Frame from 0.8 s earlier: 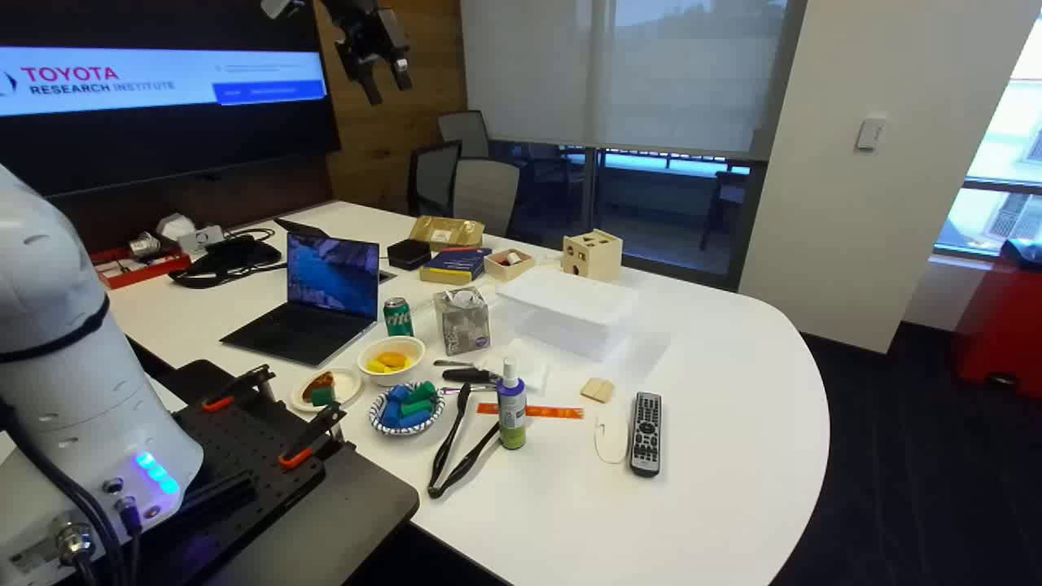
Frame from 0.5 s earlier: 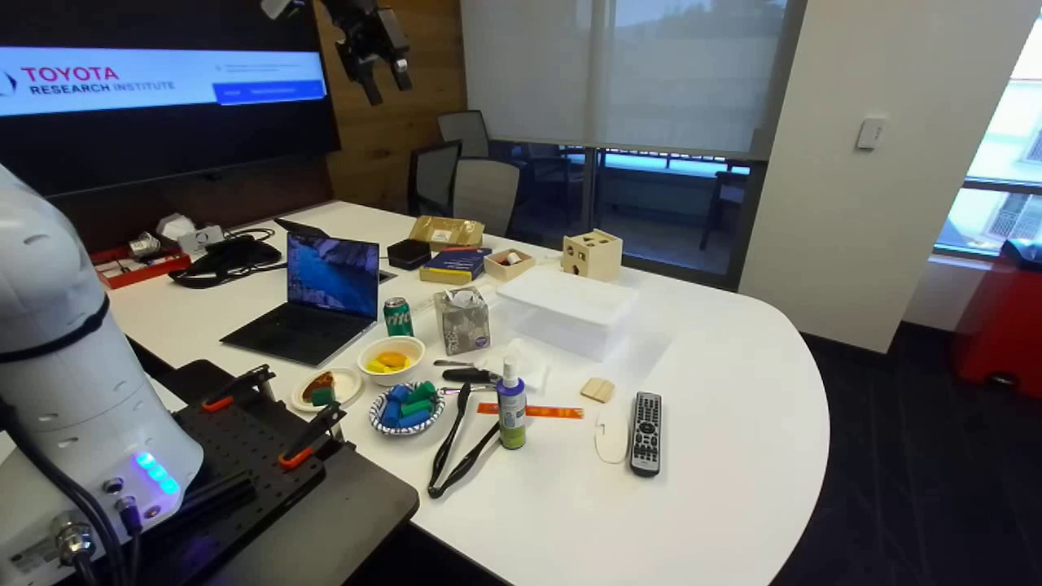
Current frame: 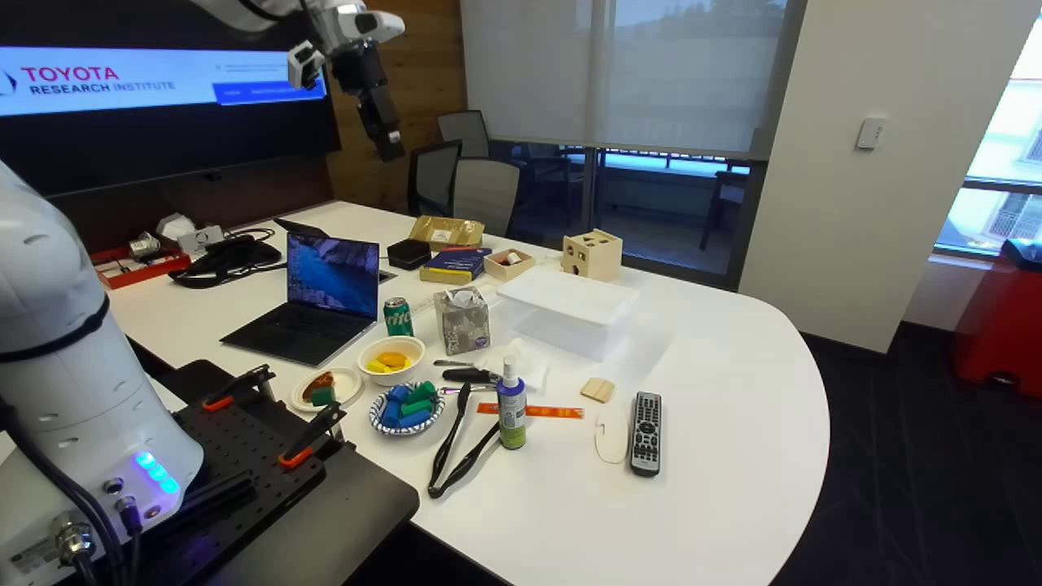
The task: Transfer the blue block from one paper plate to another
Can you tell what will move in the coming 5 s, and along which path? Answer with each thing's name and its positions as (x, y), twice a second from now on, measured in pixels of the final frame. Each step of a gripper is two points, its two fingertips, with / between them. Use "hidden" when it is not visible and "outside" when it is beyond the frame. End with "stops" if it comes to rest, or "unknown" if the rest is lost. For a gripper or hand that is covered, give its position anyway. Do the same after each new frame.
small blue block: (397, 396) (397, 396) (397, 396) (397, 396) (397, 396) (397, 396) (398, 396) (397, 385) (389, 370) (372, 367) (354, 364)
gripper: (402, 157)/(390, 161) (384, 269)/(392, 255) (379, 329)/(404, 309) (373, 359)/(403, 338) (372, 386)/(401, 363) (378, 400)/(406, 377) (391, 398)/(405, 386) (397, 395)/(408, 386) (382, 359)/(392, 350) (344, 334)/(351, 324) (340, 363)/(347, 355)

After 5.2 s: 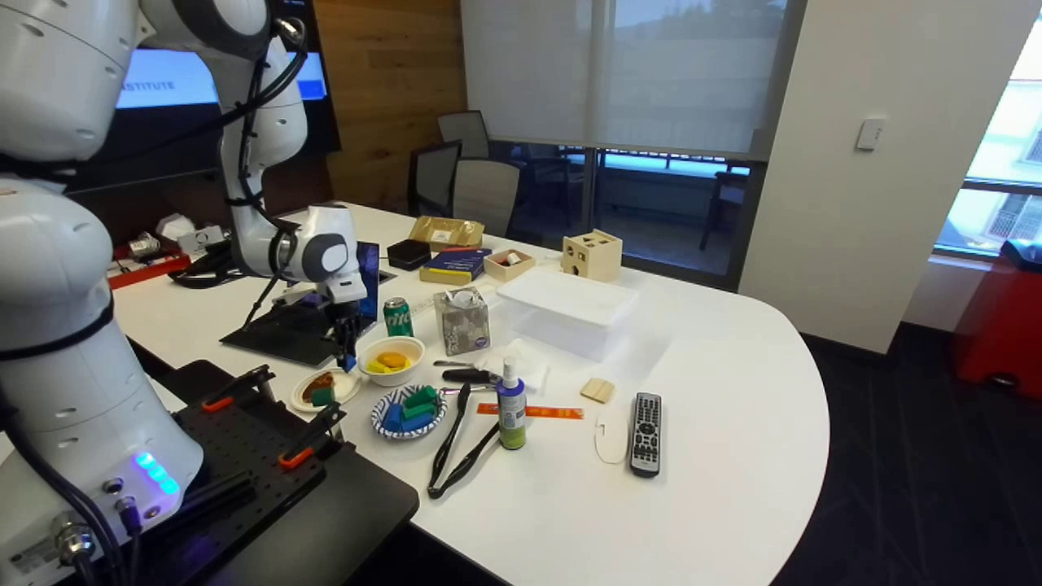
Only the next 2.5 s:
small blue block: (347, 363) (346, 373) (345, 383) stops
gripper: (345, 364)/(352, 356) (338, 367)/(345, 360) (334, 370)/(344, 360) (340, 369)/(358, 352) (359, 329)/(374, 310) (369, 300)/(379, 280)

